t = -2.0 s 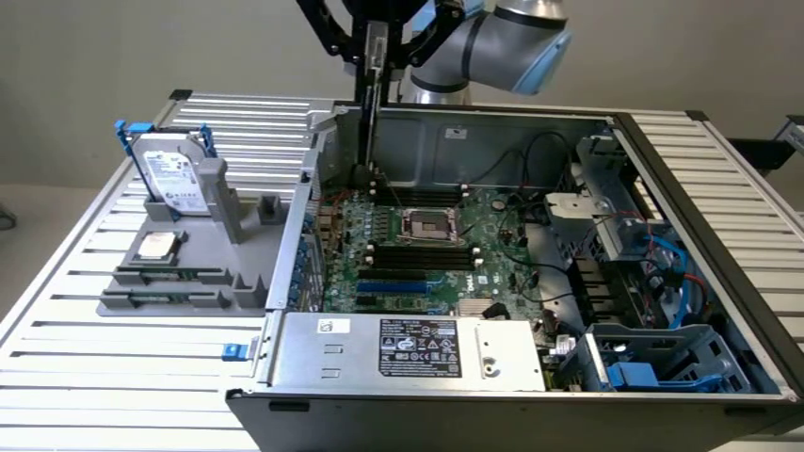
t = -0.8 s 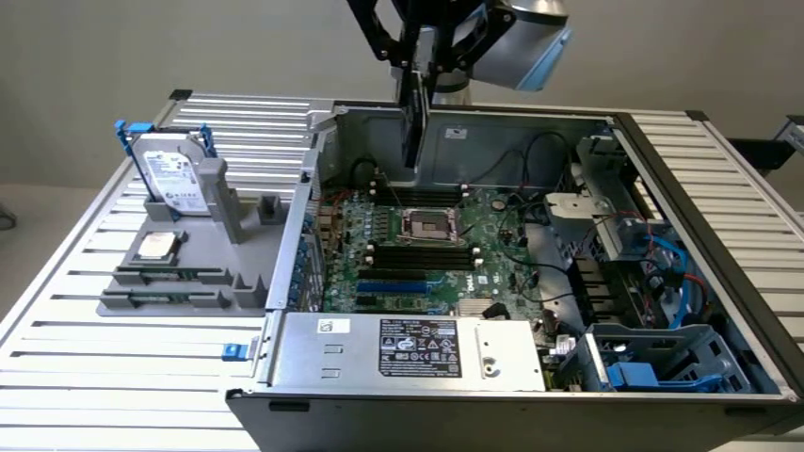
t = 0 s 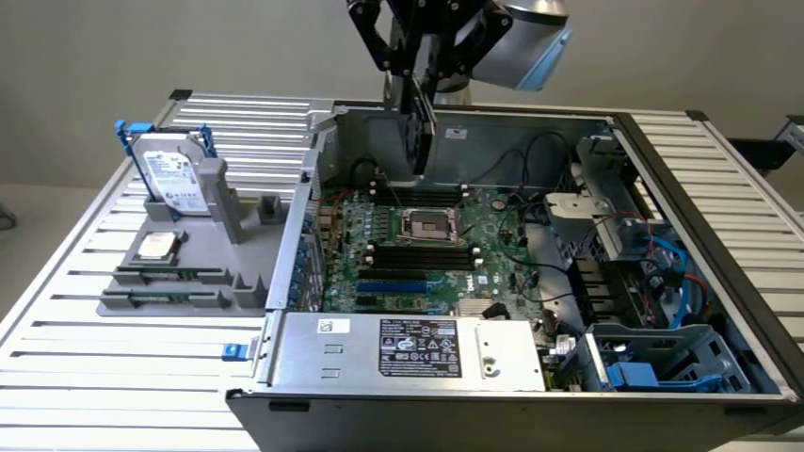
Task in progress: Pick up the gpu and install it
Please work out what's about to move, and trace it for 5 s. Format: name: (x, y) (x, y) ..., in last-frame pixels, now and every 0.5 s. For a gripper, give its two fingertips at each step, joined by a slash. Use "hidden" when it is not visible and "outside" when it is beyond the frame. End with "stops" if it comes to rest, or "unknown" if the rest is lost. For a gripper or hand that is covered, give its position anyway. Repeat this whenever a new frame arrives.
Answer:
graphics card: (415, 119) (412, 121) (410, 123) (407, 126) (405, 128) (403, 130) stops
gripper: (420, 108)/(402, 108) (420, 112)/(402, 112) (419, 116)/(402, 117) (418, 120)/(402, 122) (418, 124)/(403, 127) (417, 128)/(403, 132) (417, 131)/(404, 136) stops

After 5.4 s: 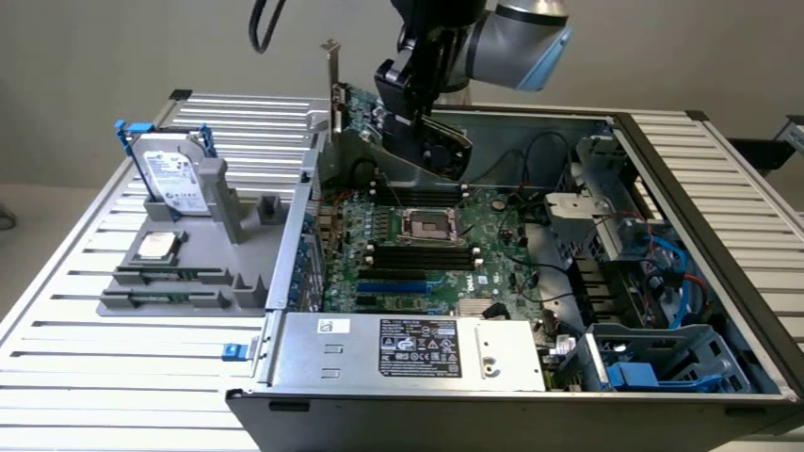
graphics card: (398, 128) (402, 130) (405, 132) (408, 134) (410, 137) (411, 140) (412, 144) (412, 149) (412, 157) (411, 162) (410, 169)
gripper: (414, 127)/(407, 136) (419, 127)/(412, 136) (425, 127)/(420, 137) (428, 129)/(424, 139) (428, 130)/(426, 141) (429, 132)/(428, 143) (429, 135)/(429, 145) (429, 139)/(429, 150) (428, 150)/(428, 160) (427, 155)/(427, 166) (427, 159)/(428, 170)

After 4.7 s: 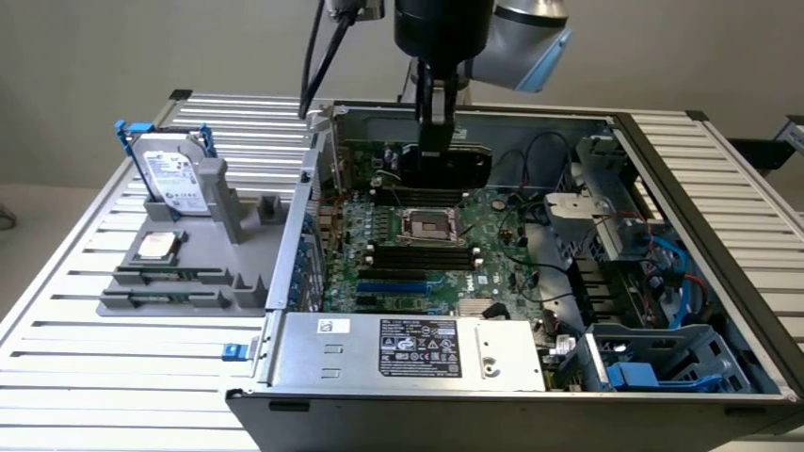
graphics card: (411, 164) (409, 172) (408, 181) (406, 190) (404, 200) (401, 212) (398, 224) (395, 235) (394, 242) (393, 246) (392, 248)
gripper: (427, 155)/(427, 166) (427, 163)/(427, 175) (425, 175)/(425, 186) (424, 183)/(424, 195) (423, 191)/(423, 203) (420, 198)/(420, 210) (417, 206)/(417, 218) (412, 229)/(412, 241) (410, 234)/(410, 247) stops

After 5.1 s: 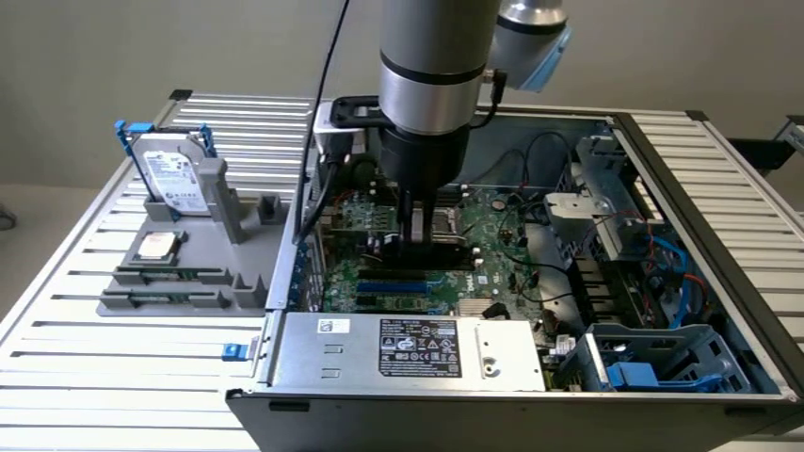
graphics card: (392, 249) (391, 251) (389, 254) (388, 256) (387, 259) (386, 260) (385, 262) stops
gripper: (408, 241)/(408, 254) (407, 245)/(407, 257) (407, 248)/(406, 260) (406, 250)/(406, 262) (404, 253)/(404, 265) (403, 255)/(402, 267) (402, 256)/(402, 268) stops

